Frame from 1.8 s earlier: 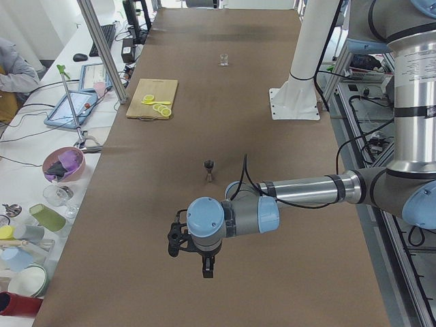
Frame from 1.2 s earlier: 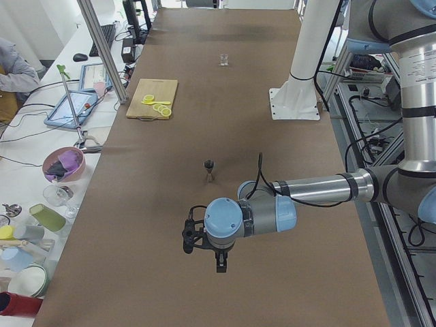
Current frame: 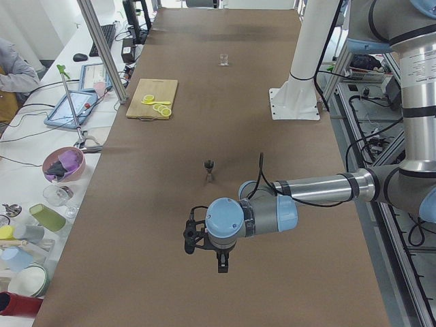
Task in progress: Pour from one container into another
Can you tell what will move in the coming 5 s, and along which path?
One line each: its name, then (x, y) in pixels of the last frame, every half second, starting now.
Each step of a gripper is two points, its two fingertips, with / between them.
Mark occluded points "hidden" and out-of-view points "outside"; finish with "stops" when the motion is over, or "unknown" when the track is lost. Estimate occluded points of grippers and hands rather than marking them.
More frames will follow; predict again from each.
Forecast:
robot's right gripper: (217, 12)/(217, 6) (217, 12)/(217, 6) (217, 12)/(217, 6) (217, 12)/(217, 6) (217, 12)/(217, 6) (217, 12)/(217, 6) (217, 12)/(217, 6) (217, 12)/(217, 6) (216, 11)/(216, 6) (210, 14)/(207, 8) (207, 16)/(203, 11)

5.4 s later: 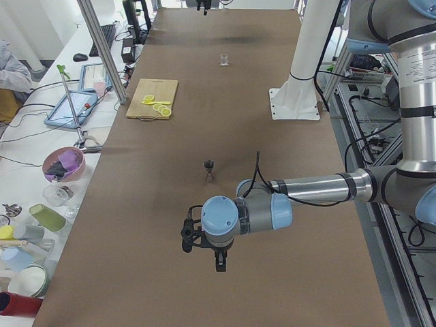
robot's left gripper: (221, 262)/(222, 235) (221, 263)/(222, 235) (222, 263)/(222, 235) (222, 263)/(222, 235) (222, 264)/(222, 236) (219, 266)/(219, 238) (211, 254)/(214, 227) (209, 233)/(211, 208) (221, 225)/(222, 202) (236, 227)/(239, 206) (244, 231)/(247, 209)
robot's right gripper: (206, 19)/(200, 14) (210, 22)/(202, 20) (217, 23)/(206, 22) (219, 25)/(209, 23) (220, 26)/(208, 24) (221, 27)/(209, 25) (222, 27)/(210, 25) (224, 30)/(211, 28) (222, 36)/(210, 35) (225, 47)/(212, 47) (229, 52)/(217, 53)

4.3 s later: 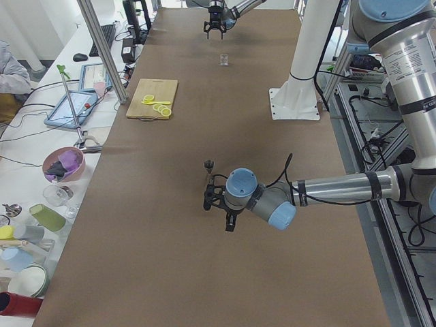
robot's left gripper: (229, 225)/(233, 203) (242, 232)/(245, 210) (246, 227)/(251, 205) (245, 221)/(252, 200) (229, 210)/(239, 192) (224, 195)/(235, 180) (226, 185)/(233, 166) (230, 193)/(235, 173) (230, 199)/(235, 181) (232, 198)/(236, 179) (231, 202)/(234, 183)
robot's right gripper: (223, 43)/(210, 42) (227, 50)/(215, 51) (230, 54)/(218, 55) (231, 55)/(218, 57) (230, 59)/(217, 60) (230, 61)/(217, 62) (231, 62)/(218, 63) (231, 63)/(219, 64) (231, 64)/(220, 65) stops

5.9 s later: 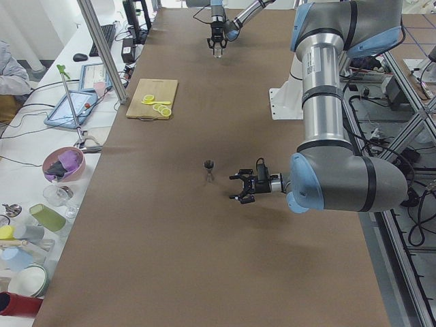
small clear glass beaker: (217, 51) (211, 46) (208, 41) (206, 36) (204, 31) (204, 28) (205, 24) (205, 23) stops
steel jigger: (209, 171) (209, 171) (209, 171) (209, 171) (209, 171) (209, 171) (209, 171) (209, 169) (209, 168) (209, 162) (207, 136)
robot's left gripper: (229, 196)/(229, 179) (228, 190)/(228, 173) (225, 191)/(225, 174) (221, 186)/(220, 170) (216, 186)/(213, 170) (214, 183)/(211, 167) (210, 184)/(206, 170) (208, 181)/(205, 168) (206, 177)/(204, 171) (205, 168)/(204, 165) (203, 141)/(203, 139)
robot's right gripper: (222, 58)/(216, 58) (216, 53)/(210, 53) (209, 47)/(203, 47) (208, 43)/(201, 43) (208, 39)/(201, 39) (209, 35)/(201, 35) (209, 31)/(202, 31) (212, 29)/(204, 28) stops

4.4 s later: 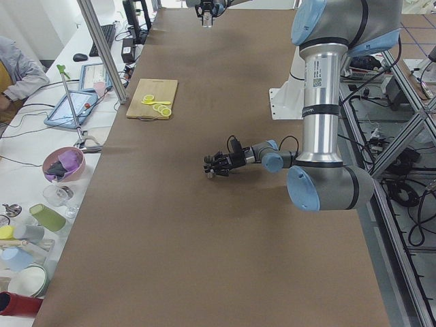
small clear glass beaker: (207, 20) (208, 20) (207, 21) (206, 22) (206, 23) (205, 23) (203, 24) (202, 26) (200, 29) (199, 32) (196, 38)
steel jigger: (209, 167) (208, 141) (202, 118) (193, 97) (186, 79) (191, 76) (195, 74) (196, 78) (196, 82) (198, 83) (205, 74)
robot's left gripper: (205, 171)/(204, 168) (204, 147)/(203, 144) (200, 119)/(201, 118) (184, 98)/(185, 96) (182, 83)/(183, 82) (189, 77)/(191, 76) (192, 79)/(194, 78) (192, 86)/(194, 85) (192, 90)/(194, 89) (196, 86)/(198, 85) (203, 75)/(205, 74)
robot's right gripper: (212, 28)/(204, 28) (212, 28)/(204, 28) (212, 28)/(204, 28) (212, 29)/(204, 29) (211, 30)/(203, 30) (211, 30)/(203, 30) (208, 31)/(200, 31) (205, 33)/(197, 33) (205, 34)/(197, 34) (204, 40)/(196, 41) (201, 48)/(193, 48)

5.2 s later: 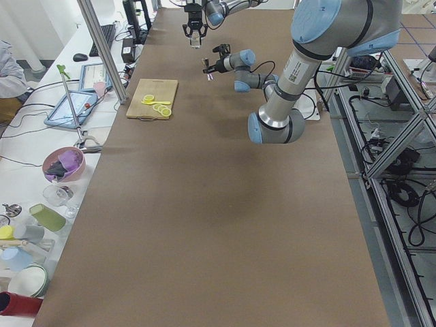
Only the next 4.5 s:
small clear glass beaker: (196, 41) (199, 38) (203, 37) (207, 38) (209, 38) stops
robot's right gripper: (201, 48)/(193, 48) (205, 44)/(197, 44) (208, 45)/(199, 45) (211, 47)/(202, 47) (215, 46)/(207, 46) (215, 49)/(207, 49) (216, 46)/(208, 46) (216, 44)/(207, 44) (215, 47)/(207, 48) (214, 47)/(206, 48)

